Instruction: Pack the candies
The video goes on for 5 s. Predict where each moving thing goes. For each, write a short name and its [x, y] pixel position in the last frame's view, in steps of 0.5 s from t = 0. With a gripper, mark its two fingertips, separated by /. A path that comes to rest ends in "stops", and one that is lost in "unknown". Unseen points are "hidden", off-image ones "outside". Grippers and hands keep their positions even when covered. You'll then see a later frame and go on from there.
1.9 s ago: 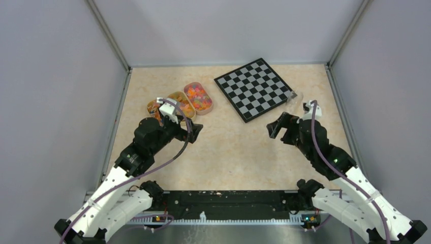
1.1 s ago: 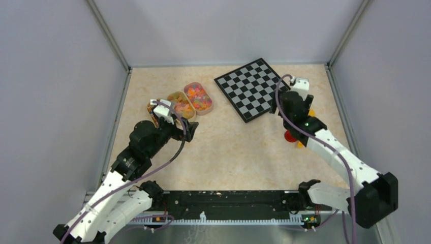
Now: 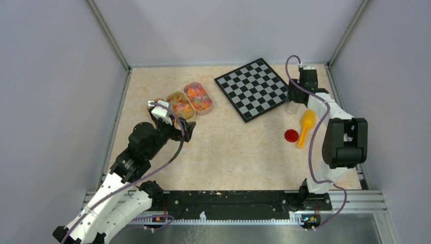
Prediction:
clear plastic jar: [293, 103] [293, 103] [269, 102] [252, 121] [236, 140] stops
robot's left gripper: [176, 116]/[194, 122] [174, 116]/[193, 121] [161, 115]/[182, 117] [156, 116]/[177, 117] stops
robot's right gripper: [290, 99]/[303, 100] [289, 98]/[301, 99] [267, 97]/[280, 95] [236, 134]/[246, 127] [230, 140]/[240, 132] [227, 143]/[242, 133] [229, 132]/[247, 124] [266, 122]/[282, 129] [289, 139]/[299, 148] [296, 136]/[305, 144] [298, 137]/[306, 143]

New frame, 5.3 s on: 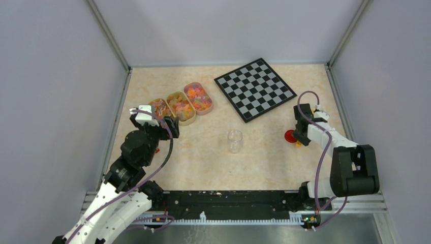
orange plastic scoop: [306, 127] [306, 126] [302, 123] [288, 114] [264, 98] [253, 89] [254, 87] [253, 91] [247, 93] [237, 97] [232, 106]
robot's left gripper: [156, 116]/[177, 117] [156, 116]/[177, 117] [157, 116]/[178, 117] [167, 115]/[187, 119] [196, 99]/[211, 113] [206, 88]/[217, 92] [230, 87]/[232, 83] [240, 83]/[240, 77] [239, 83]/[239, 83] [218, 86]/[218, 86] [223, 108]/[223, 108]
robot's right gripper: [299, 139]/[304, 142] [304, 139]/[307, 141] [303, 129]/[306, 131] [293, 117]/[296, 119] [272, 113]/[273, 115] [272, 105]/[271, 107] [273, 106]/[271, 109] [272, 108]/[270, 111] [270, 109]/[268, 113] [270, 118]/[276, 111] [253, 128]/[260, 111]

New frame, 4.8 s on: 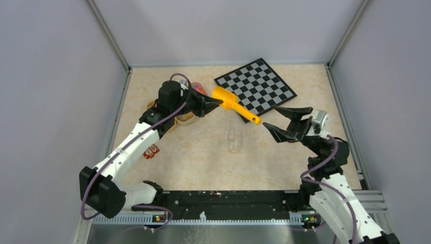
orange plastic scoop: [234, 104] [230, 111] [228, 116] [227, 119] [229, 112] [224, 107] [217, 102] [206, 107] [202, 110] [205, 105] [206, 105]
robot's left gripper: [222, 101]/[222, 101] [220, 113]/[220, 113] [216, 117]/[216, 117] [215, 120]/[215, 120] [203, 123]/[208, 104] [177, 107]/[186, 93] [163, 84]/[174, 75] [165, 85]/[175, 78] [153, 85]/[163, 79] [162, 81]/[168, 76] [173, 84]/[177, 78]
robot's right gripper: [264, 121]/[272, 106] [241, 133]/[248, 117] [238, 126]/[244, 113] [234, 125]/[236, 119] [234, 116]/[237, 111] [228, 99]/[232, 95] [215, 95]/[219, 92] [204, 103]/[207, 100] [199, 107]/[202, 104] [201, 99]/[205, 96] [205, 100]/[208, 98]

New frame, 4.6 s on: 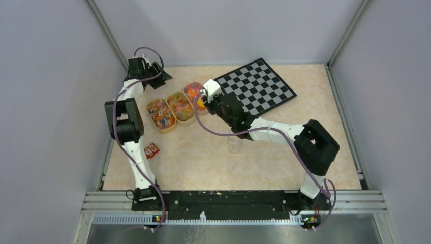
robot's left gripper: [165, 83]/[171, 77] [175, 83]/[179, 77] [182, 84]/[185, 78] [183, 84]/[186, 79] [183, 84]/[186, 79] [183, 84]/[186, 79] [183, 85]/[186, 80] [183, 85]/[187, 80] [184, 86]/[187, 81] [183, 86]/[187, 81] [179, 81]/[184, 74]
robot's right gripper: [203, 99]/[206, 96] [206, 101]/[209, 98] [206, 101]/[209, 98] [204, 101]/[207, 99] [205, 103]/[208, 100] [206, 103]/[209, 101] [206, 103]/[209, 100] [205, 103]/[209, 100] [208, 104]/[212, 102] [210, 102]/[213, 100] [212, 105]/[216, 103]

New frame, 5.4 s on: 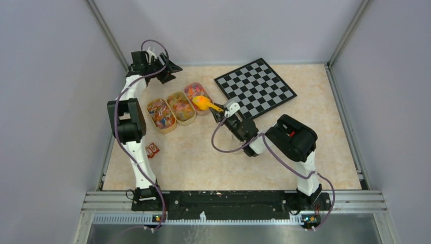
clear plastic jar: [236, 141] [236, 142] [236, 142] [236, 142] [236, 142] [236, 142] [236, 142] [236, 141] [234, 139] [225, 141] [215, 143]
orange plastic scoop: [207, 104] [204, 98] [213, 100] [231, 105] [244, 112] [256, 118] [257, 117] [258, 116] [258, 116] [256, 118] [254, 120]
robot's left gripper: [175, 76]/[181, 69] [171, 72]/[178, 65] [175, 79]/[180, 72] [178, 80]/[185, 74] [205, 108]/[214, 107] [221, 131]/[230, 144] [227, 133]/[239, 147] [232, 130]/[244, 144] [232, 129]/[242, 139] [217, 129]/[227, 137] [209, 132]/[221, 141]
robot's right gripper: [210, 106]/[213, 103] [209, 102]/[212, 99] [215, 103]/[219, 99] [240, 113]/[244, 109] [265, 123]/[269, 119] [263, 126]/[267, 123] [267, 125]/[272, 121] [267, 125]/[272, 121] [266, 125]/[271, 122] [264, 127]/[268, 124] [262, 129]/[266, 125]

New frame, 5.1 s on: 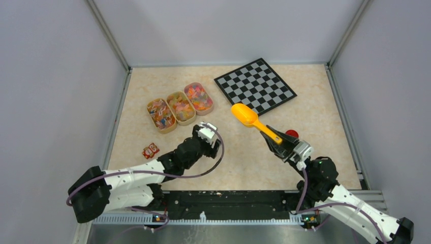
orange plastic scoop: [253, 121] [248, 127] [240, 134] [236, 139] [235, 139] [233, 140] [232, 140] [231, 139] [231, 138] [231, 135] [232, 128]
robot's left gripper: [208, 133]/[221, 142] [197, 117]/[217, 123] [160, 98]/[179, 95] [157, 108]/[176, 106] [156, 108]/[176, 105] [156, 108]/[176, 105] [156, 108]/[176, 105] [156, 108]/[176, 105] [156, 108]/[176, 106] [157, 108]/[177, 106] [183, 107]/[195, 107]
robot's right gripper: [261, 130]/[265, 126] [257, 134]/[260, 130] [248, 140]/[250, 135] [243, 142]/[246, 137] [241, 142]/[243, 137] [239, 143]/[241, 138] [238, 143]/[240, 138] [238, 143]/[239, 138] [237, 140]/[239, 135] [236, 137]/[237, 131] [240, 133]/[242, 127]

